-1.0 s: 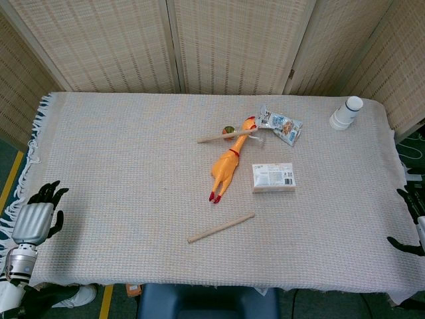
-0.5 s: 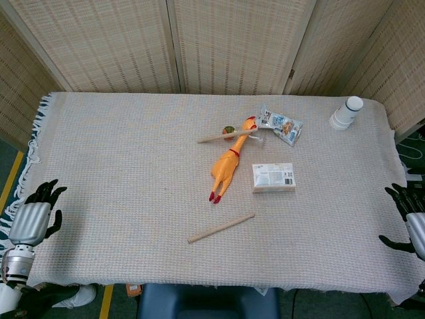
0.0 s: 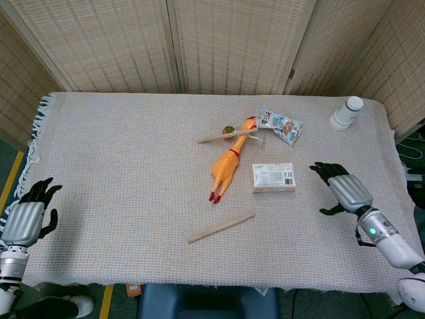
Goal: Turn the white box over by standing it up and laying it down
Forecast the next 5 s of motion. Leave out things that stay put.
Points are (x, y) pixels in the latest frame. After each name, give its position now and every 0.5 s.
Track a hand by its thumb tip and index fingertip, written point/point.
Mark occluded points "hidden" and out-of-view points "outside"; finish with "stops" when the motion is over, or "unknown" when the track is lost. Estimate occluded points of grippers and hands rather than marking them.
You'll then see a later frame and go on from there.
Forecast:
white tissue box: (274, 178) (274, 178) (272, 176) (268, 172) (288, 163) (287, 174) (288, 179) (292, 179) stops
left robot hand: (54, 209)/(62, 186) (39, 206)/(45, 181) (41, 206)/(47, 181) (44, 207)/(50, 182) (47, 207)/(54, 183) (48, 207)/(54, 183) (49, 207)/(56, 183) (51, 207)/(58, 183) (50, 207)/(57, 183) (49, 207)/(56, 182) (47, 206)/(54, 181)
right robot hand: (320, 210)/(310, 167) (258, 196)/(246, 159) (262, 191)/(254, 157) (258, 184)/(257, 154) (286, 169)/(296, 143) (288, 177)/(298, 153) (290, 186)/(298, 158) (295, 191)/(300, 154) (301, 192)/(303, 145) (302, 198)/(295, 151) (297, 201)/(288, 157)

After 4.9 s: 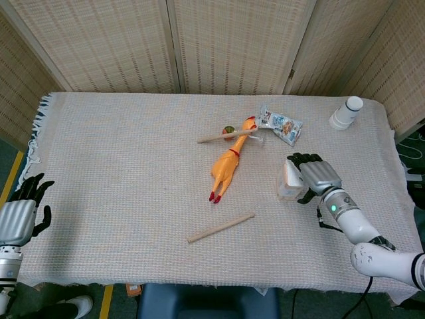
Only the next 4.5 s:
white tissue box: (292, 179) (292, 179) (292, 179) (279, 162) (274, 158) (267, 172) (271, 180) (276, 181) stops
right robot hand: (297, 201)/(288, 158) (296, 197)/(288, 156) (293, 191)/(289, 159) (285, 174)/(287, 144) (286, 170)/(290, 142) (281, 183)/(281, 156) (285, 191)/(283, 165) (292, 199)/(286, 162) (336, 217)/(339, 176) (369, 230)/(378, 188)

